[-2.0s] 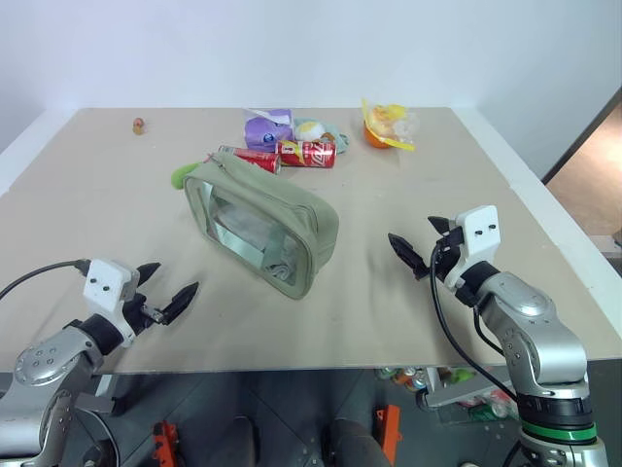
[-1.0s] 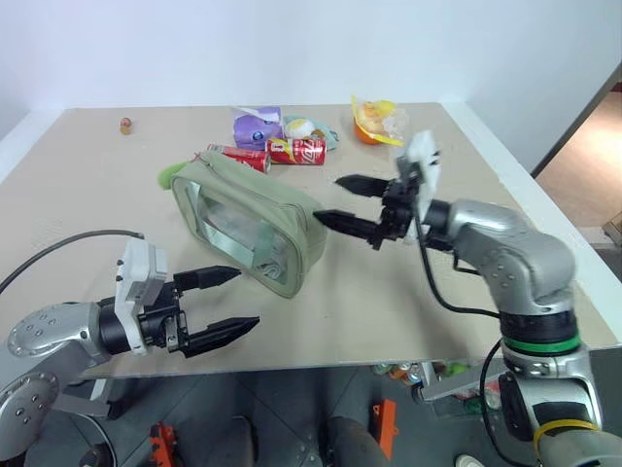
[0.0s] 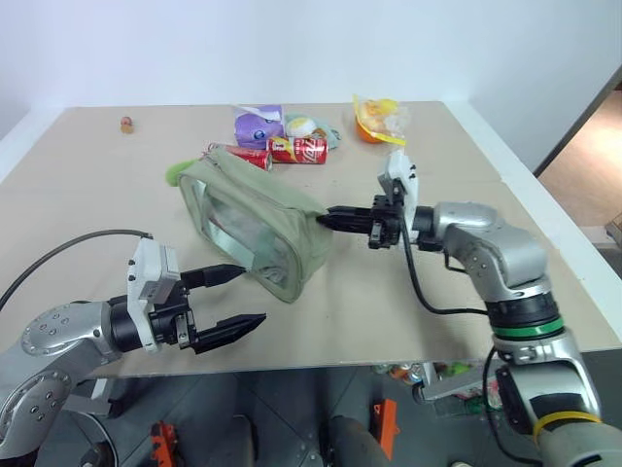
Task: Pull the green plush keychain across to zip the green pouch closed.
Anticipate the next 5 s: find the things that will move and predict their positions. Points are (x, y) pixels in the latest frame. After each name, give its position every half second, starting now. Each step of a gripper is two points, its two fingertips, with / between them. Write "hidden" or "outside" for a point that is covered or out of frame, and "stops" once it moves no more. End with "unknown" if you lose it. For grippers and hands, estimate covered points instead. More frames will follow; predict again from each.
green zip pouch with clear window: (256, 223) (293, 216) (294, 217) (294, 216) (291, 215) (291, 225) (275, 231) (279, 237) stops
green plush ring keychain: (184, 173) (214, 176) (216, 178) (214, 178) (211, 179) (204, 197) (182, 221) (188, 223) (190, 205) (193, 181) (229, 165)
left gripper: (247, 270)/(267, 315) (249, 269)/(269, 315) (247, 265)/(265, 312) (257, 263)/(271, 311) (255, 261)/(270, 309) (252, 263)/(268, 310) (248, 261)/(264, 308) (230, 233)/(255, 273) (200, 201)/(221, 224) (195, 184)/(206, 196) (225, 172)/(231, 183)
right gripper: (325, 210)/(315, 219) (365, 184)/(358, 201) (399, 157)/(372, 191) (362, 215)/(340, 238) (356, 220)/(345, 227) (365, 223)/(356, 233) (356, 218)/(347, 231) (362, 224)/(354, 234) stops

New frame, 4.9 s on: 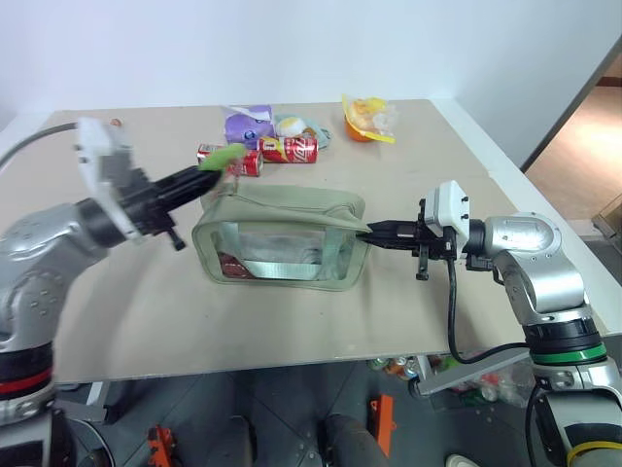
green zip pouch with clear window: (281, 236) (279, 237) (278, 237) (280, 237) (286, 237) (293, 237) (300, 237) (304, 234) (309, 230) (309, 225) (308, 222)
green plush ring keychain: (222, 160) (260, 187) (256, 188) (251, 183) (256, 182) (262, 183) (268, 184) (309, 162) (360, 135) (389, 182) (403, 235)
left gripper: (218, 167)/(223, 174) (255, 191)/(266, 216) (217, 211)/(233, 235) (208, 213)/(214, 221) (214, 214)/(217, 219) (221, 217)/(224, 222) (227, 220)/(231, 225) (231, 215)/(235, 220) (234, 208)/(238, 213) (235, 204)/(239, 209) (236, 202)/(241, 206)
right gripper: (363, 226)/(356, 236) (362, 226)/(354, 236) (360, 224)/(352, 234) (360, 223)/(352, 233) (335, 204)/(327, 219) (305, 182)/(295, 203) (275, 159)/(263, 187) (319, 142)/(309, 159) (374, 116)/(364, 127) (399, 171)/(391, 178) (409, 231)/(403, 235)

